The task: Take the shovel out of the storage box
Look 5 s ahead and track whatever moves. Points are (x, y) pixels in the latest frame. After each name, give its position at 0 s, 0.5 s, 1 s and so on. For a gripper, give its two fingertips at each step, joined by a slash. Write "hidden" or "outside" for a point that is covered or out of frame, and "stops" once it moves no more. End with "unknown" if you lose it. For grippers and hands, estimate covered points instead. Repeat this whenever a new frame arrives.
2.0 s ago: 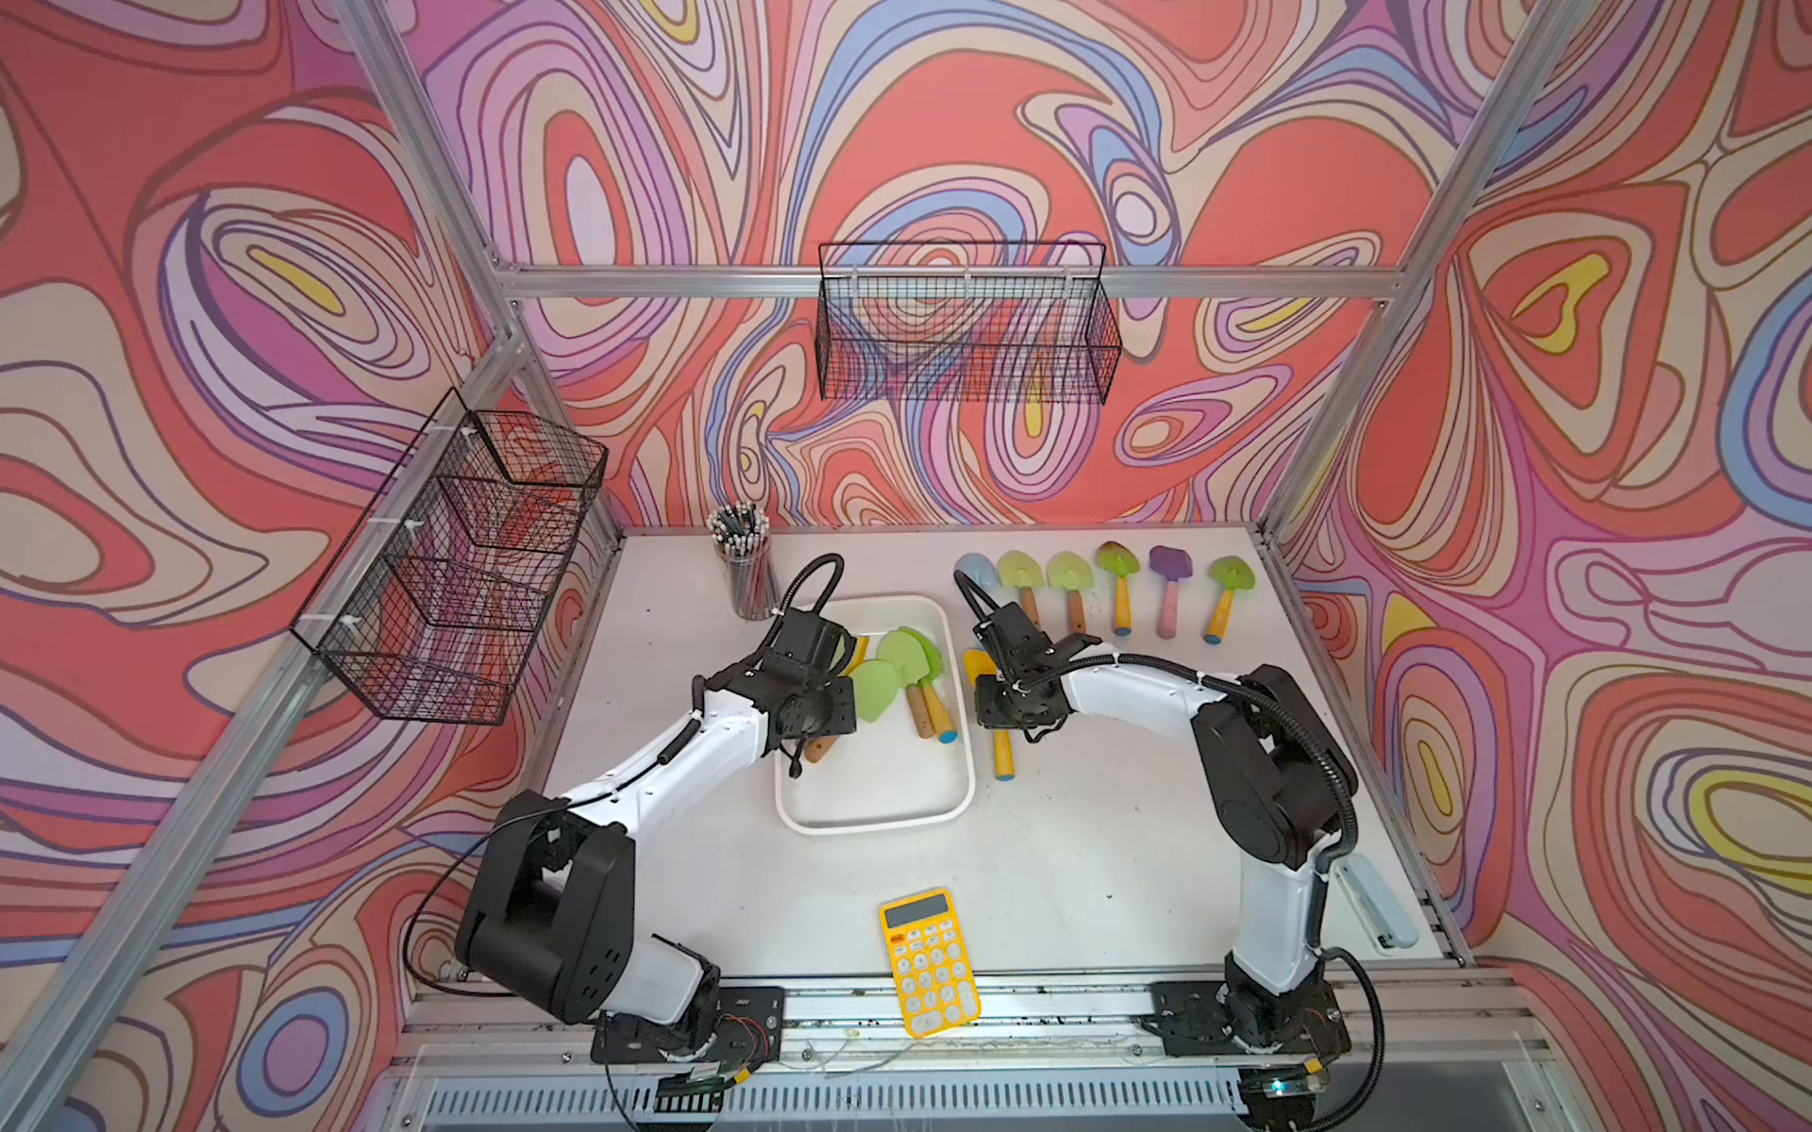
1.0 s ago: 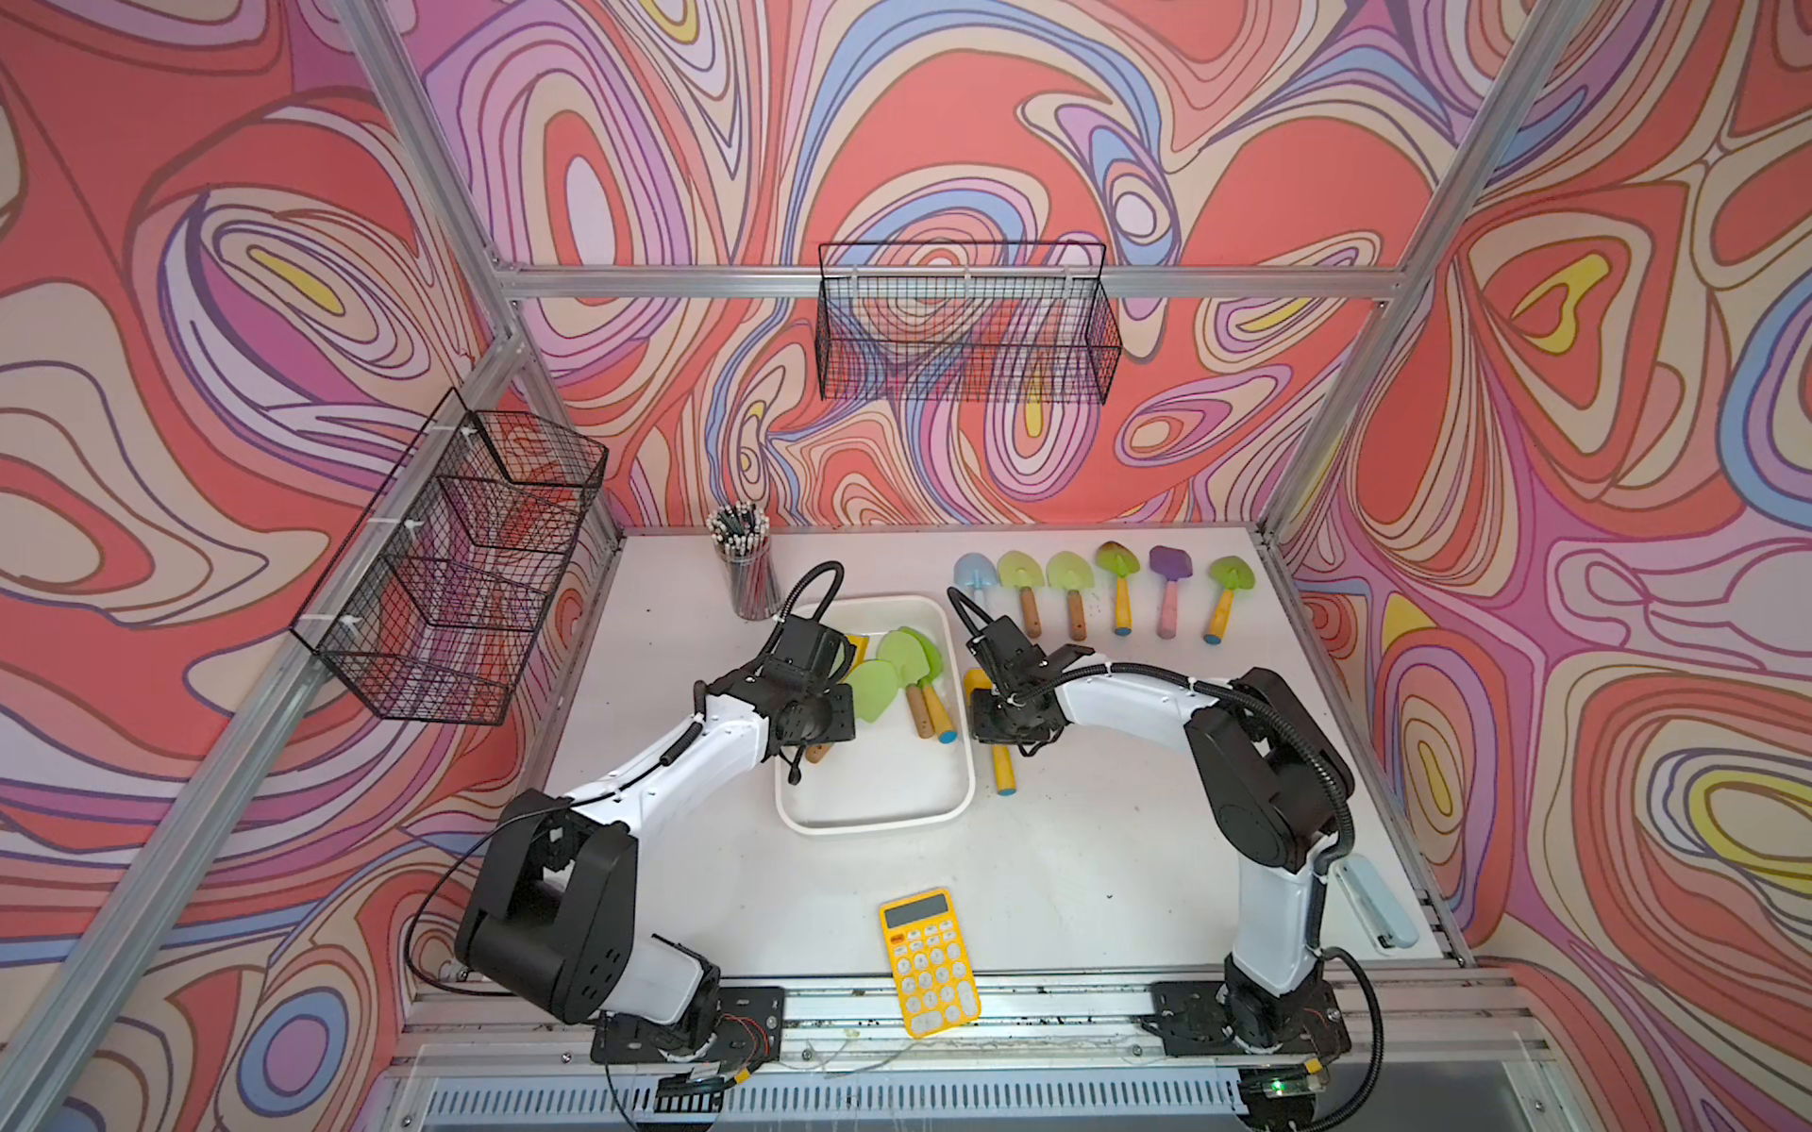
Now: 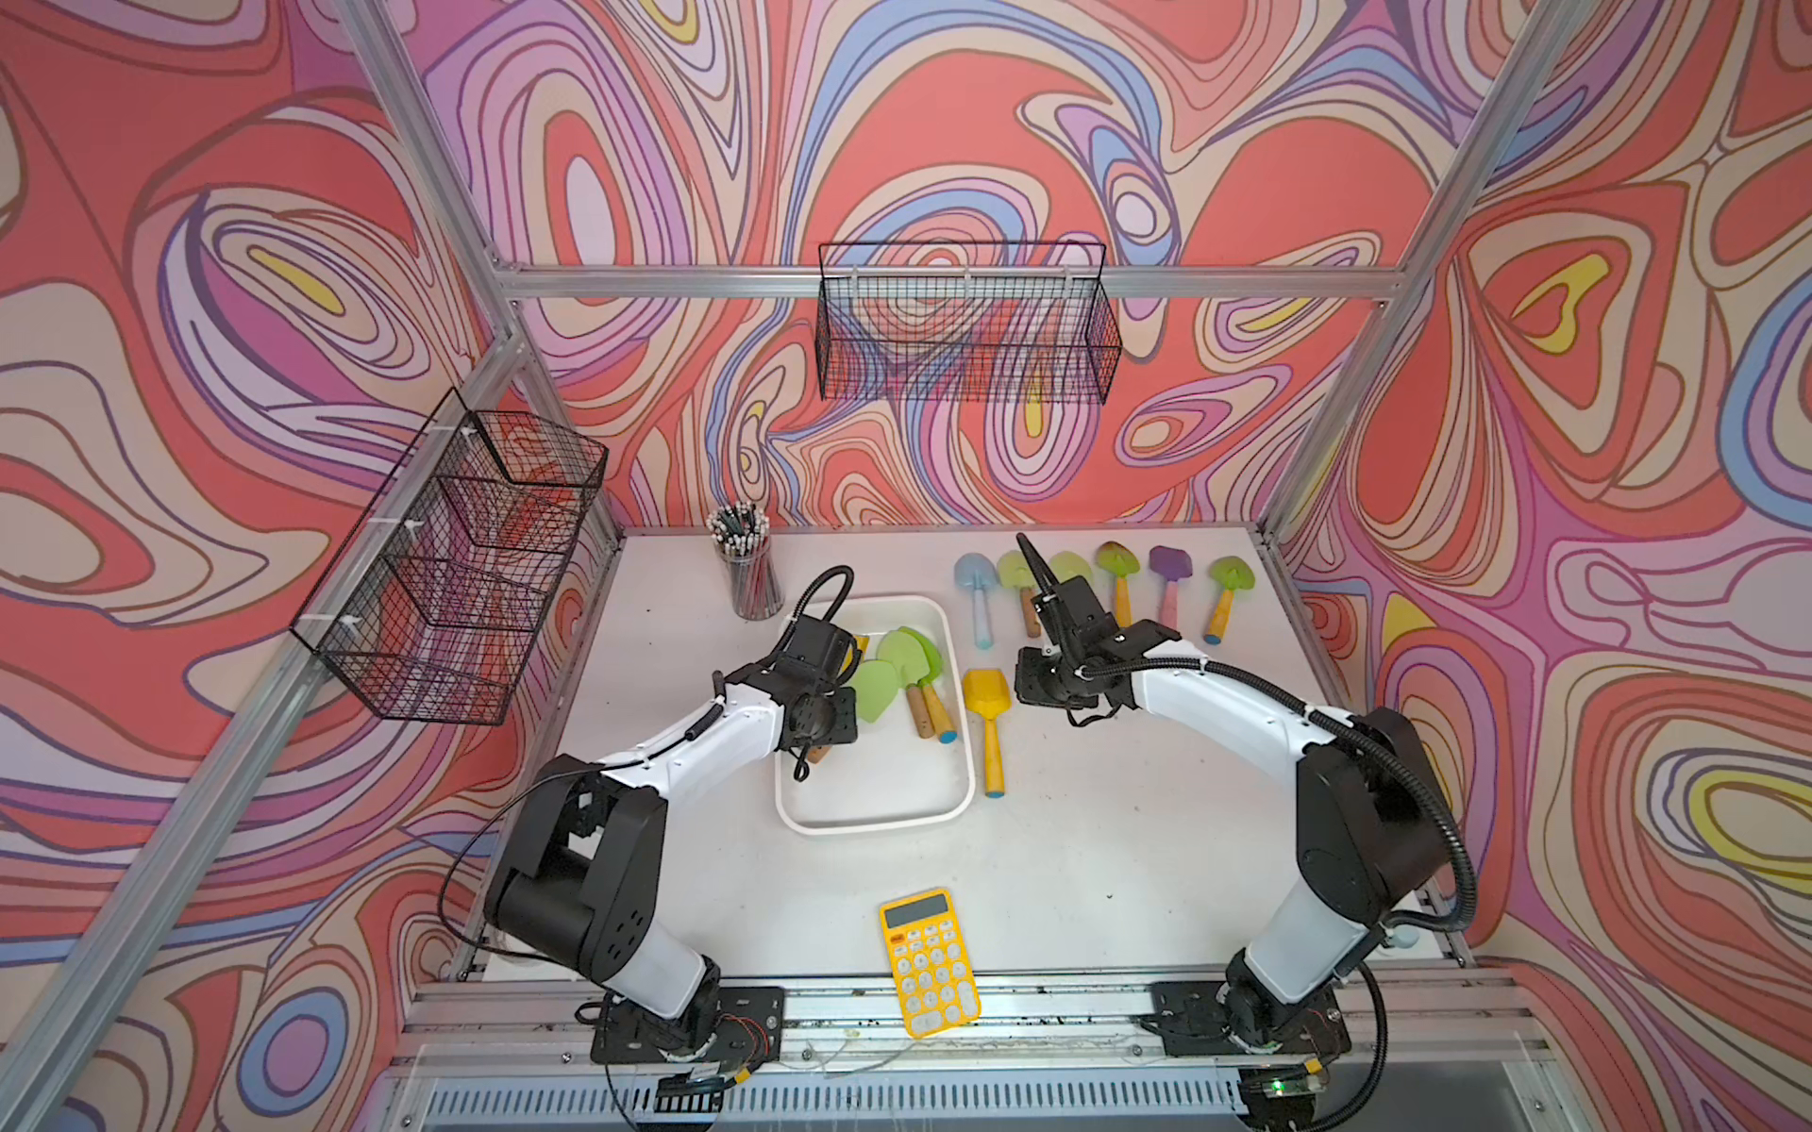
light green shovel with wooden handle: (855, 705) (855, 705) (855, 703) (855, 700) (872, 671) (916, 633) (943, 618) stops
robot's left gripper: (816, 724)/(848, 721) (821, 730)/(852, 729) (838, 745)/(868, 746) (846, 759)/(861, 760) (861, 736)/(875, 736) (916, 704)/(926, 701) (945, 693)/(952, 688) stops
robot's right gripper: (1016, 687)/(1037, 689) (1017, 692)/(1037, 694) (1019, 696)/(1037, 699) (1018, 695)/(1033, 697) (1006, 688)/(1019, 690) (951, 679)/(966, 683) (937, 663)/(947, 666) (935, 649)/(941, 652) stops

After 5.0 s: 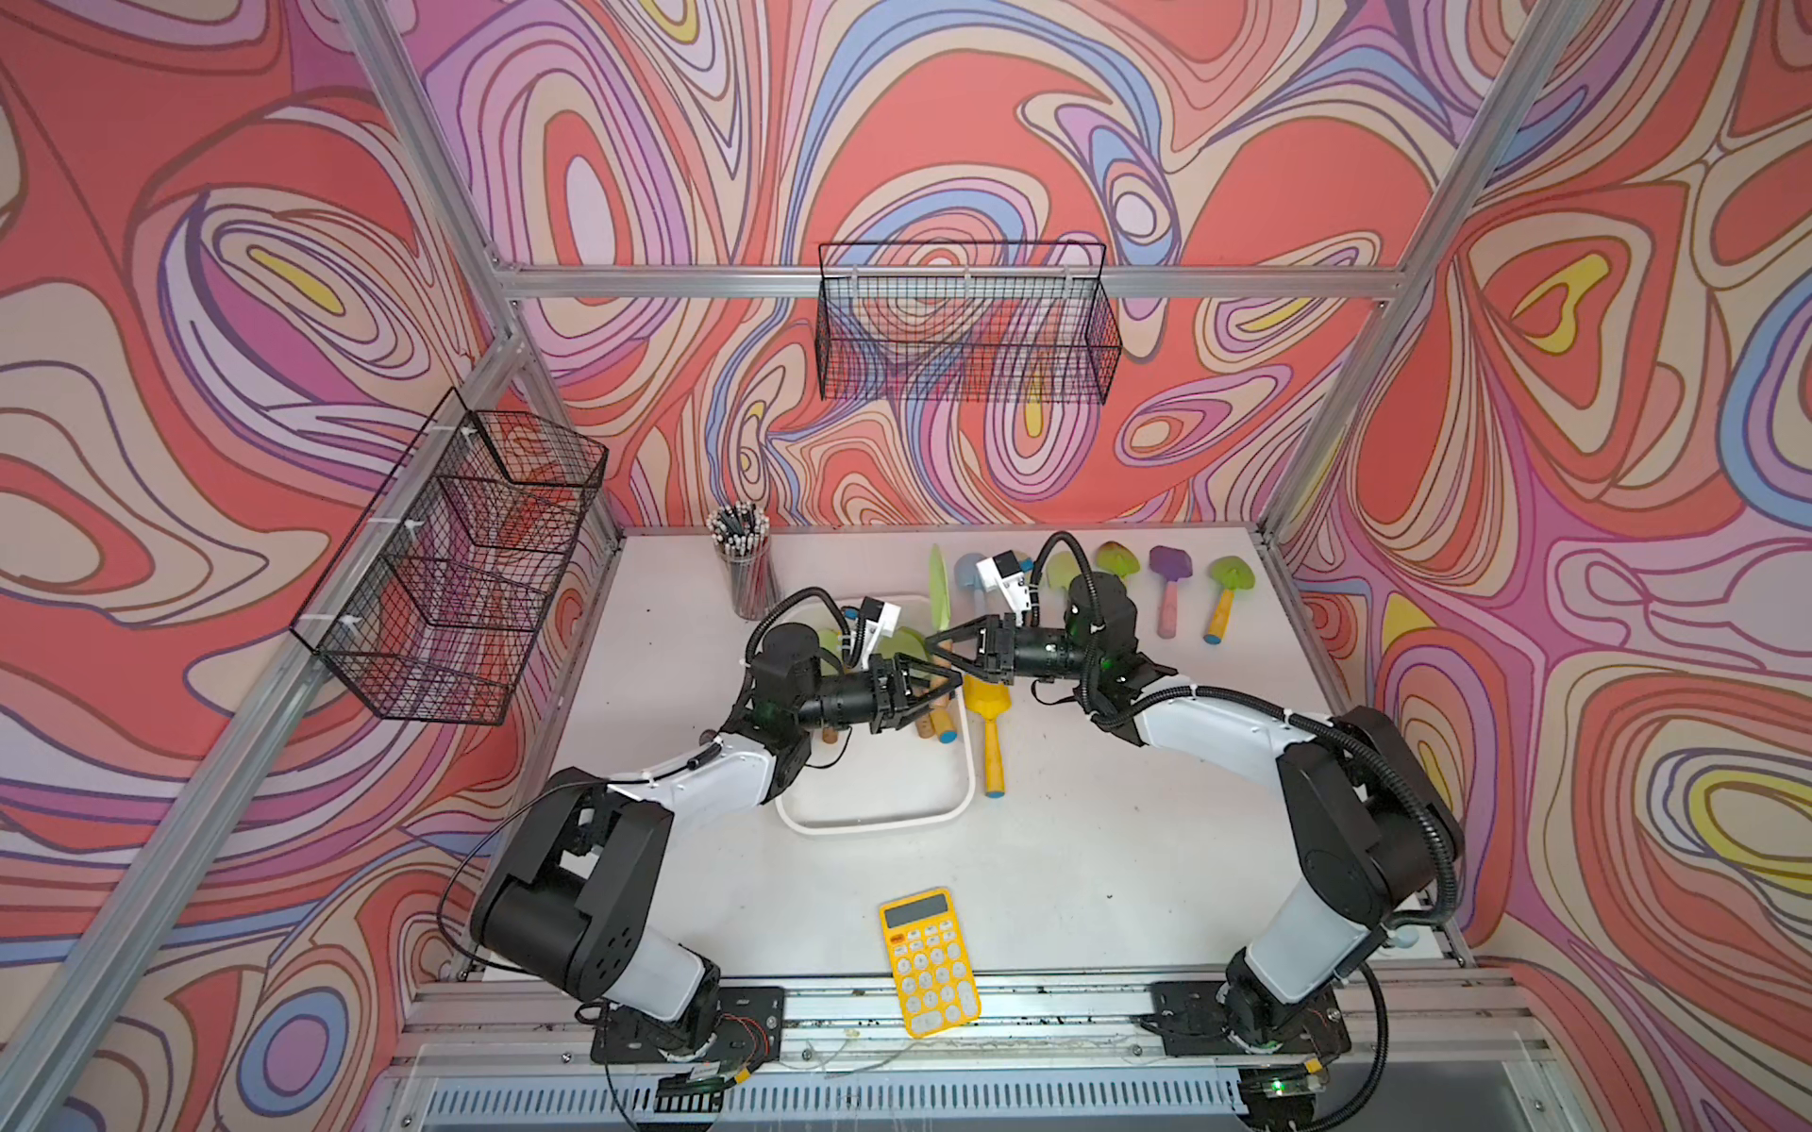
light green shovel with wooden handle: (937, 606) (1006, 620) (1043, 669) (1040, 691) stops
yellow shovel with wooden handle: (838, 679) (838, 679) (838, 679) (838, 679) (838, 679) (838, 679) (852, 676) (886, 651) (937, 611) (957, 597) (965, 594)
robot's left gripper: (952, 692)/(959, 681) (850, 671)/(873, 663) (815, 707)/(836, 704) (811, 708)/(837, 704) (819, 707)/(844, 702) (827, 714)/(850, 711) (847, 720)/(855, 719) (884, 702)/(895, 699) (934, 677)/(942, 673) (955, 664)/(960, 660) (965, 667)/(968, 663)
robot's right gripper: (928, 643)/(930, 646) (989, 635)/(997, 638) (1046, 701)/(1058, 702) (1039, 713)/(1051, 713) (1029, 714)/(1044, 715) (1032, 707)/(1051, 708) (1037, 692)/(1055, 693) (1024, 678)/(1046, 680) (964, 658)/(981, 663) (949, 637)/(960, 641) (943, 627)/(947, 630)

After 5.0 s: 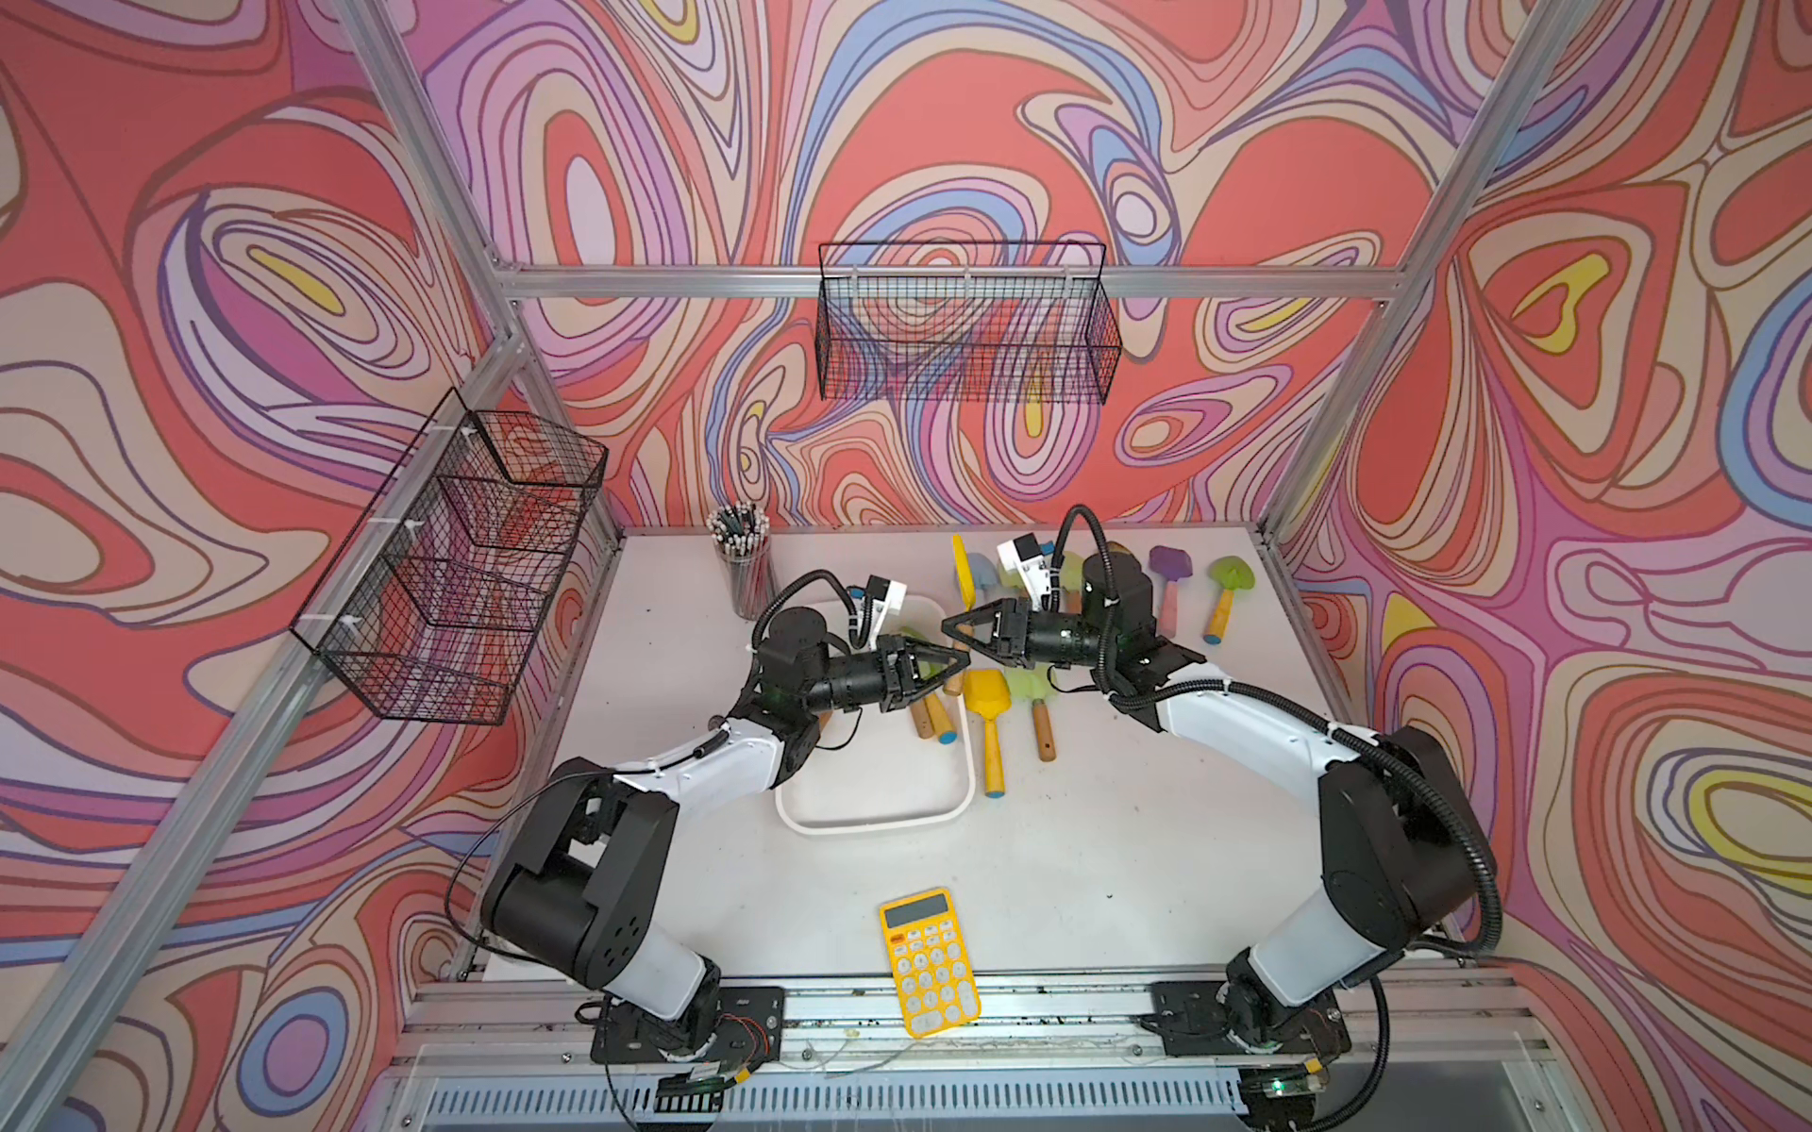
yellow shovel with wooden handle: (965, 594) (988, 608) (1039, 625) (1059, 671) (1076, 676) (1082, 700) stops
light green shovel with wooden handle: (832, 693) (832, 693) (832, 693) (832, 693) (832, 693) (832, 693) (832, 693) (833, 692) (836, 687) (844, 665) (920, 634)
robot's left gripper: (965, 667)/(968, 663) (914, 662)/(930, 653) (820, 713)/(849, 707) (802, 723)/(831, 720) (813, 733)/(842, 732) (815, 756)/(843, 755) (818, 755)/(846, 755) (820, 757)/(845, 756) (824, 746)/(836, 746) (840, 722)/(854, 721) (916, 699)/(925, 695)
robot's right gripper: (943, 627)/(947, 630) (969, 628)/(974, 632) (1027, 657)/(1038, 659) (1055, 693)/(1067, 695) (1075, 700)/(1087, 700) (1080, 721)/(1092, 721) (1077, 714)/(1097, 714) (1083, 675)/(1107, 677) (1079, 678)/(1100, 680) (1048, 664)/(1069, 667) (974, 647)/(989, 650)

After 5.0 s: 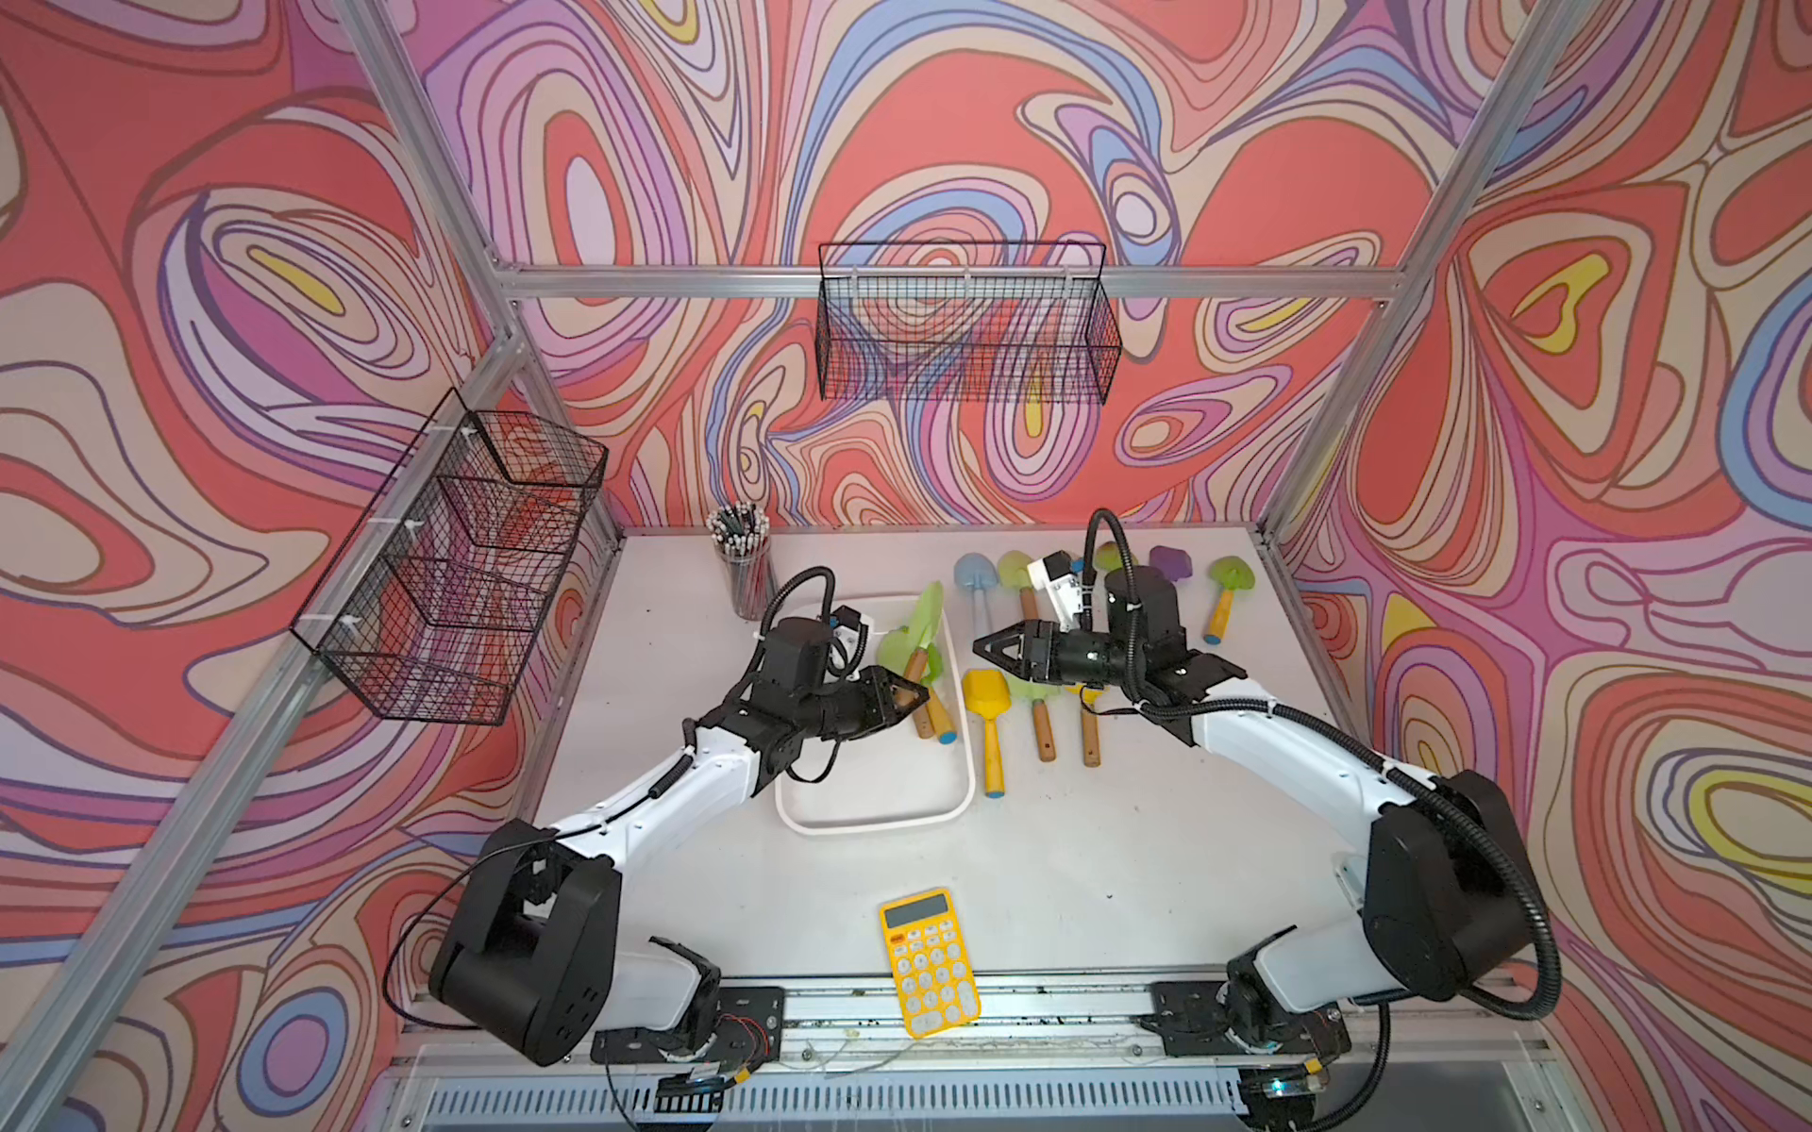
light green shovel with wooden handle: (920, 634) (954, 608) (968, 600) (972, 600) (999, 603) (1076, 640) (1123, 680) (1138, 694) stops
robot's left gripper: (916, 699)/(925, 695) (952, 678)/(957, 672) (973, 671)/(977, 665) (975, 672)/(981, 666) (929, 683)/(948, 675) (905, 697)/(927, 691) (890, 713)/(914, 709) stops
robot's right gripper: (974, 647)/(989, 650) (956, 643)/(963, 646) (952, 636)/(956, 640) (952, 634)/(953, 637) (984, 635)/(989, 638) (1068, 676)/(1080, 679) (1125, 711)/(1138, 712) (1134, 724)/(1148, 725) (1126, 718)/(1152, 720) (1130, 688)/(1158, 691) (1127, 687)/(1154, 691)

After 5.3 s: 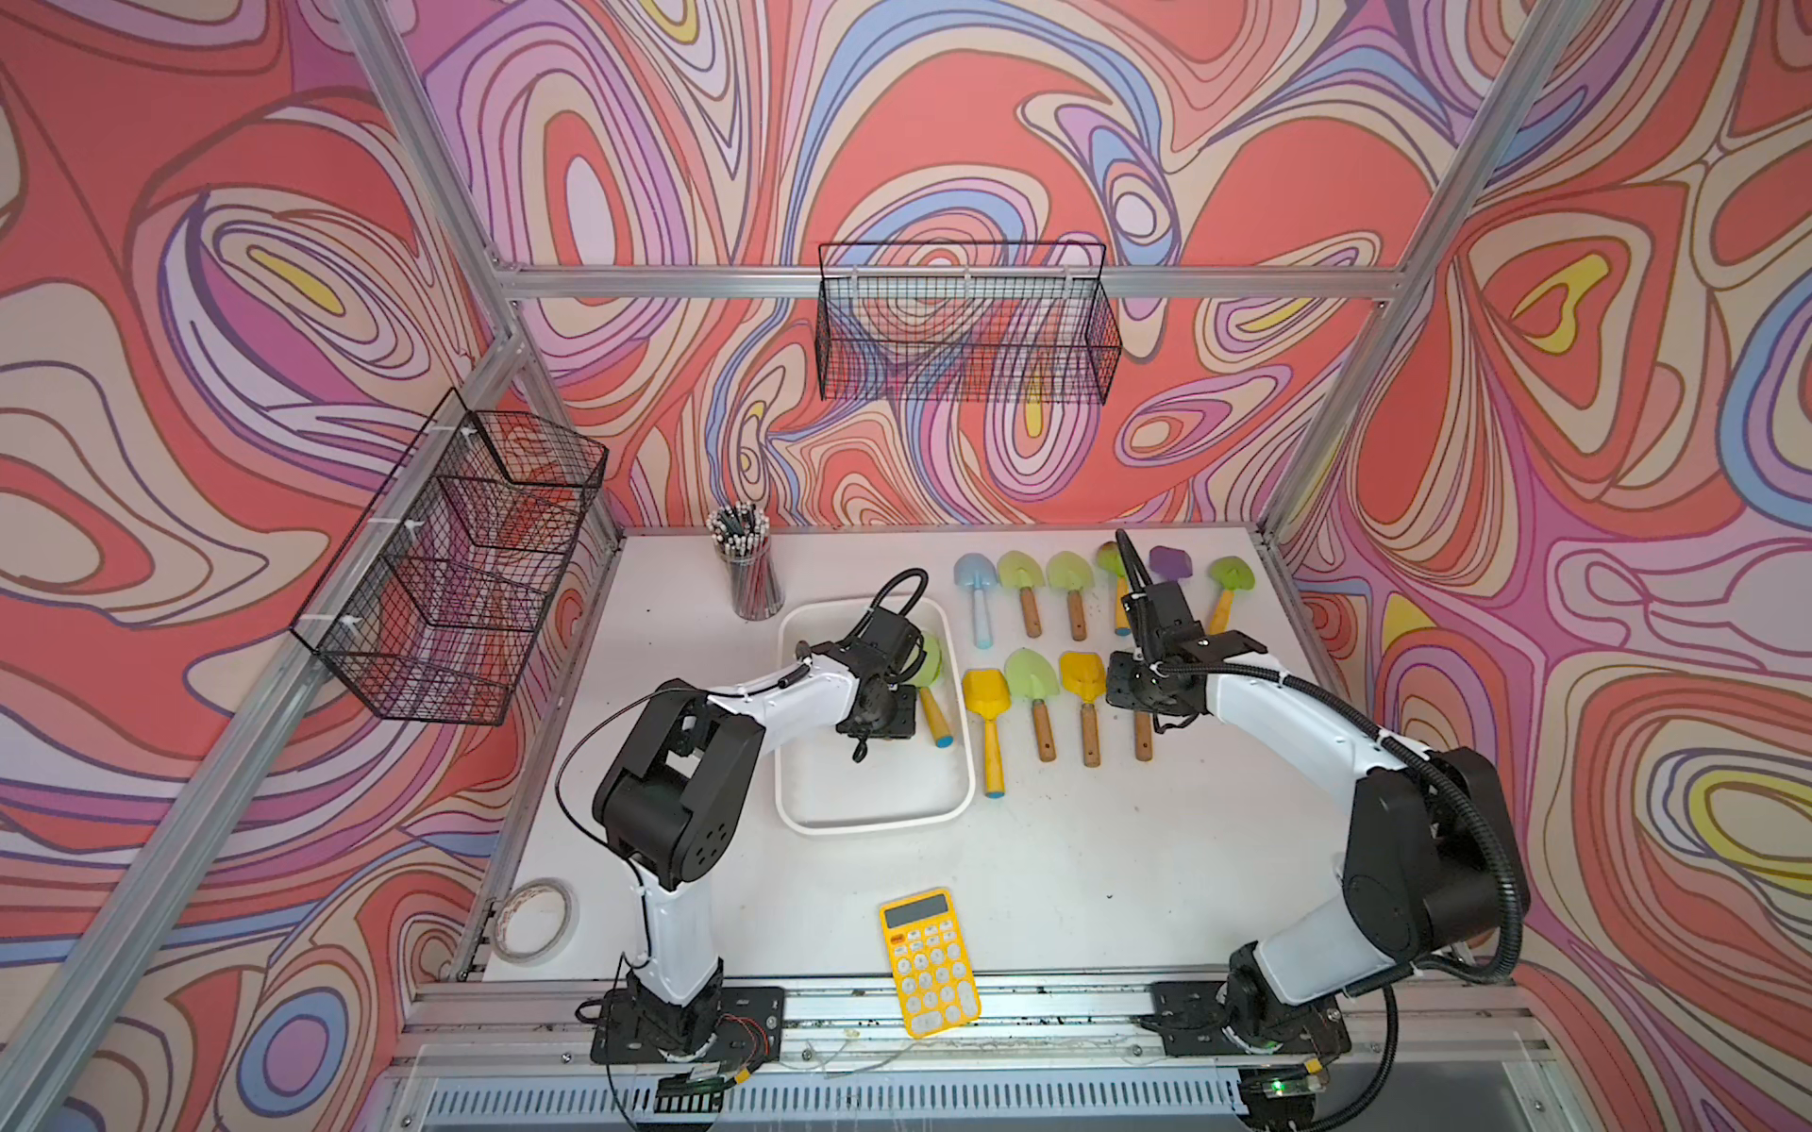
light green shovel with wooden handle: (903, 679) (903, 675) (909, 649) (941, 623) (968, 606) (984, 600) (999, 608) (1054, 627) (1135, 659) (1195, 688) (1192, 707)
robot's left gripper: (879, 723)/(905, 724) (888, 723)/(895, 724) (890, 705)/(903, 703) (942, 690)/(951, 687) (967, 671)/(971, 666) (987, 673)/(990, 668) (971, 680)/(984, 667) (908, 685)/(938, 677) (904, 712)/(937, 707) (907, 718)/(942, 718) (881, 727)/(916, 730)
robot's right gripper: (1117, 688)/(1144, 692) (1103, 686)/(1129, 690) (1044, 654)/(1066, 658) (988, 641)/(1004, 647) (978, 630)/(986, 635) (973, 629)/(976, 633) (977, 636)/(980, 639) (1038, 630)/(1049, 633) (1138, 671)/(1152, 673) (1191, 698)/(1206, 700) (1188, 720)/(1202, 722)

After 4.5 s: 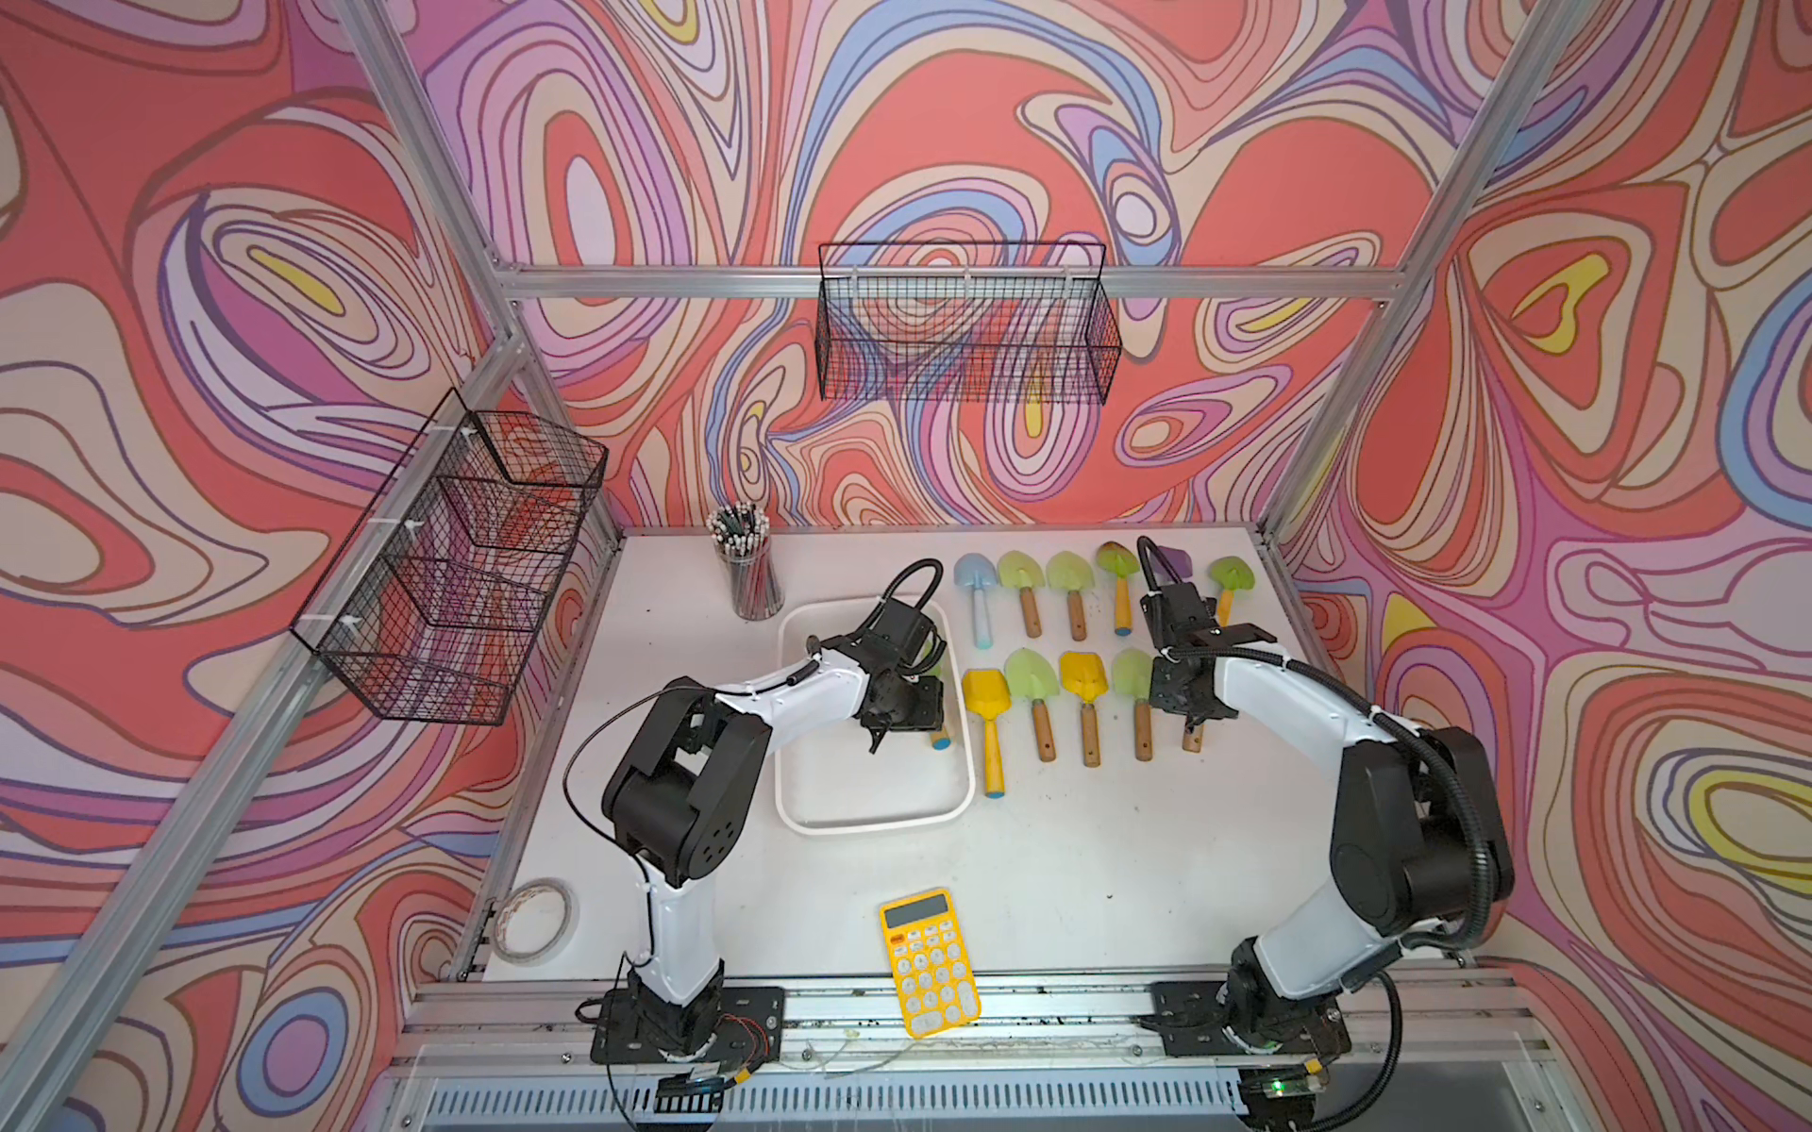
bright green shovel with yellow handle: (923, 685) (915, 682) (915, 682) (915, 680) (916, 666) (943, 633) (980, 604) (1003, 590) (1028, 585) (1076, 577) (1155, 618)
robot's left gripper: (907, 718)/(942, 718) (881, 727)/(916, 730) (877, 729)/(912, 732) (889, 725)/(912, 728) (893, 725)/(905, 727) (918, 684)/(931, 682) (970, 675)/(979, 671) (989, 658)/(995, 654) (989, 661)/(997, 655) (885, 653)/(909, 644) (806, 674)/(835, 666)
robot's right gripper: (1191, 698)/(1206, 700) (1188, 720)/(1202, 722) (1177, 709)/(1200, 713) (1166, 669)/(1190, 676) (1118, 667)/(1138, 673) (1025, 661)/(1043, 667) (989, 635)/(997, 645) (988, 618)/(989, 623) (983, 614)/(983, 617) (1028, 593)/(1032, 597) (1147, 638)/(1157, 642)

